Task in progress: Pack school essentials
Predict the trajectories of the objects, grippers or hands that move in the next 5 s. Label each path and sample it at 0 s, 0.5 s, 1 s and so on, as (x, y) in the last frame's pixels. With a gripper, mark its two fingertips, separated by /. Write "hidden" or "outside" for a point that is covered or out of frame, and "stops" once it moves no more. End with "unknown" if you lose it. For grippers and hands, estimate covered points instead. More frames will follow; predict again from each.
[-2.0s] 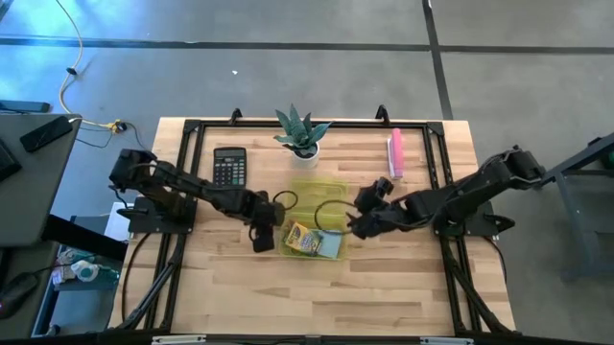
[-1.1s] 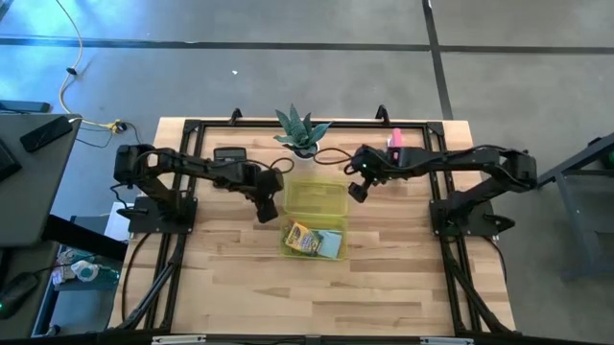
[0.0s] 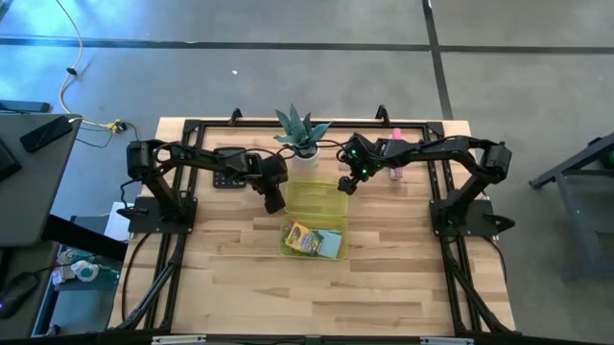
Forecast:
translucent green pencil box: (315, 219) (315, 219) (315, 219) (315, 219) (317, 219) (318, 221) (319, 223) (320, 225) (323, 225) (326, 226) (330, 227)
yellow crayon box: (303, 240) (303, 240) (303, 240) (304, 240) (305, 240) (312, 243) (317, 247) (320, 248) (324, 247) (329, 248) (334, 251)
blue sticky note pad: (328, 243) (328, 243) (328, 243) (328, 243) (329, 243) (335, 244) (339, 245) (342, 245) (346, 244) (350, 244) (356, 245)
robot's left gripper: (276, 192)/(279, 200) (280, 191)/(283, 198) (281, 191)/(284, 198) (281, 191)/(284, 198) (283, 192)/(285, 200) (285, 202)/(287, 209) (279, 206)/(281, 214) (282, 202)/(283, 211) (284, 202)/(285, 211) (285, 205)/(285, 215) (293, 206)/(292, 216)
robot's right gripper: (338, 189)/(350, 177) (340, 187)/(351, 174) (344, 211)/(354, 195) (344, 238)/(357, 221) (343, 236)/(352, 225) (348, 232)/(353, 225) (353, 230)/(355, 225) (354, 229)/(355, 225) (356, 227)/(358, 223) (361, 223)/(363, 219) (366, 223)/(368, 219)

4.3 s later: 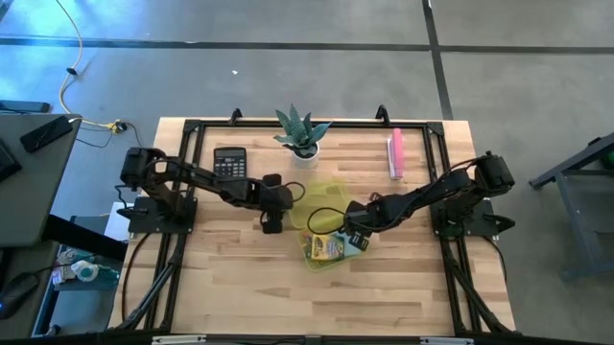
translucent green pencil box: (324, 225) (329, 227) (333, 228) (337, 229) (338, 229) (338, 229) (339, 229) (341, 227) (344, 225) stops
yellow crayon box: (327, 247) (332, 250) (337, 252) (342, 254) stops
blue sticky note pad: (348, 243) (354, 245) (359, 246) (364, 247) stops
robot's left gripper: (285, 202)/(285, 211) (289, 205)/(289, 215) (295, 210)/(294, 220) (300, 217)/(298, 227) (294, 229)/(293, 240) (292, 227)/(292, 235) (299, 217)/(299, 223) (302, 213)/(302, 217) (306, 211)/(306, 216) (311, 210)/(310, 215) (318, 218)/(317, 222)

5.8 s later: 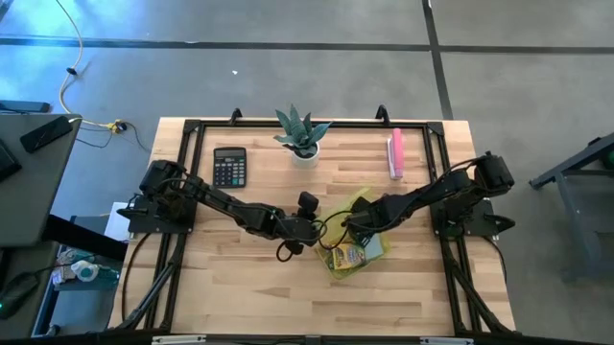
translucent green pencil box: (349, 235) (350, 235) (351, 236) (352, 237) (354, 243) (355, 246) stops
robot's left gripper: (320, 218)/(319, 222) (320, 218)/(319, 222) (320, 216)/(318, 221) (321, 216)/(319, 220) (325, 224)/(323, 228) (326, 226)/(324, 230) (326, 225)/(324, 229) (325, 223)/(324, 227) (327, 224)/(327, 229) (335, 254)/(334, 260) (338, 258)/(337, 264)
robot's right gripper: (365, 225)/(370, 218) (367, 226)/(375, 217) (367, 223)/(375, 214) (371, 225)/(378, 215) (366, 216)/(372, 204) (354, 203)/(361, 192) (353, 213)/(359, 202) (359, 226)/(365, 215) (367, 239)/(373, 228) (367, 247)/(374, 236) (367, 248)/(375, 237)

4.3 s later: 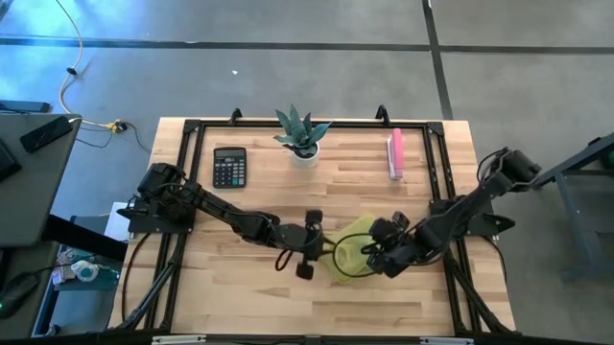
yellow crayon box: (351, 256) (352, 255) (353, 254) (353, 252) (350, 248) (345, 243) (342, 240) stops
robot's left gripper: (335, 244)/(334, 249) (336, 259)/(335, 264) (335, 255)/(334, 260) (331, 244)/(331, 249) (330, 236)/(330, 241) (327, 229)/(328, 234) (323, 228)/(324, 233) (322, 226)/(322, 231) (307, 211)/(307, 217) (283, 206)/(284, 212) (261, 194)/(261, 199)
robot's right gripper: (366, 245)/(373, 234) (367, 248)/(374, 237) (367, 248)/(375, 237) (367, 248)/(375, 238) (374, 249)/(382, 238) (368, 248)/(378, 239) (363, 243)/(373, 234) (364, 236)/(371, 225) (377, 222)/(379, 207) (381, 225)/(382, 210) (388, 224)/(385, 209)

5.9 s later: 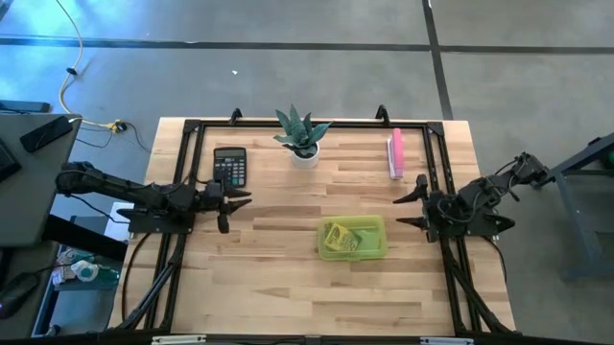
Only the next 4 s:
robot's left gripper: (251, 196)/(252, 201) (237, 173)/(239, 177) (239, 182)/(240, 187) stops
robot's right gripper: (395, 219)/(393, 204) (413, 203)/(411, 186) (397, 223)/(394, 208) (393, 226)/(389, 211) stops

